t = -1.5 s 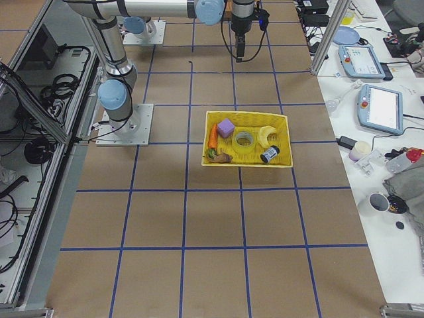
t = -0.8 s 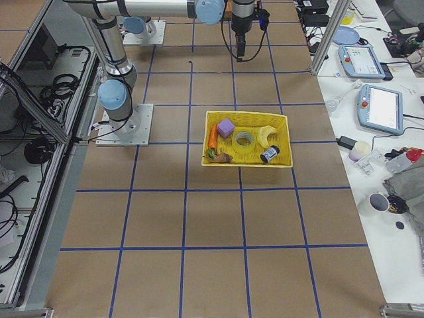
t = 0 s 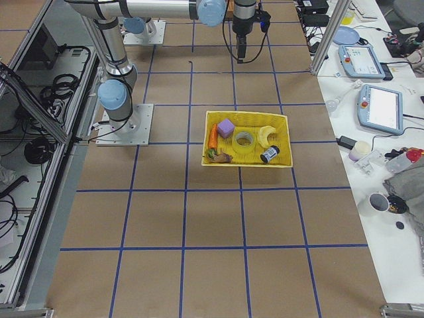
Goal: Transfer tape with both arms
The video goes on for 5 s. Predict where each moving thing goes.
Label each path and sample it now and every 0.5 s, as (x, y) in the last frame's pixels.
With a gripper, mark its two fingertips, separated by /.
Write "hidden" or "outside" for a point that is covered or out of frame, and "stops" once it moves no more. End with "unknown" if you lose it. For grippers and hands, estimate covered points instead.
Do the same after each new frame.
yellow tape roll: (244, 142) (244, 142) (244, 142) (244, 142) (244, 142) (244, 142) (245, 137) (247, 129) (247, 107) (247, 84) (247, 62)
left gripper: (240, 63)/(240, 60) (249, 75)/(250, 71) (257, 88)/(260, 83) (259, 113)/(263, 109) (260, 143)/(264, 140) (254, 154)/(259, 151) (253, 153)/(257, 150) (254, 149)/(256, 146) (253, 123)/(255, 120) (251, 96)/(253, 93) (249, 69)/(251, 67)

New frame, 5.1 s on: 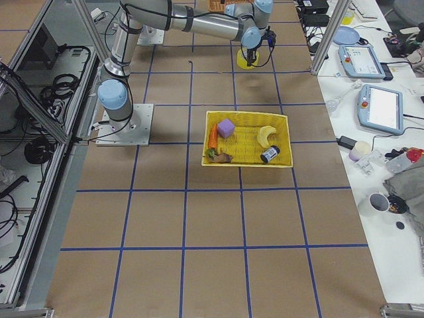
yellow tape roll: (247, 59) (252, 63) (256, 67) stops
left gripper: (249, 66)/(250, 64) (253, 69)/(254, 67) (258, 73)/(258, 69) (259, 71)/(259, 67) (259, 70)/(259, 64) (243, 63)/(243, 58) (232, 58)/(233, 54) stops
right gripper: outside outside outside outside outside outside outside (259, 53)/(258, 48) (258, 58)/(257, 53) (256, 64)/(256, 60) (255, 63)/(255, 59)

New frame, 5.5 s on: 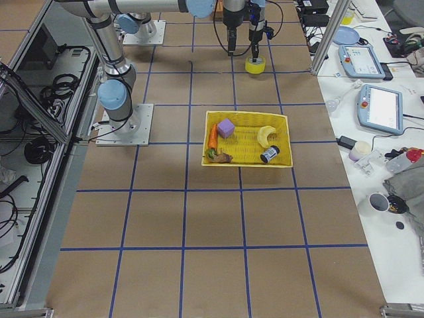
yellow tape roll: (255, 64) (252, 41) hidden hidden hidden hidden hidden hidden hidden hidden hidden
right gripper: (254, 61)/(254, 58) (251, 38)/(251, 35) outside outside outside outside outside outside outside outside outside

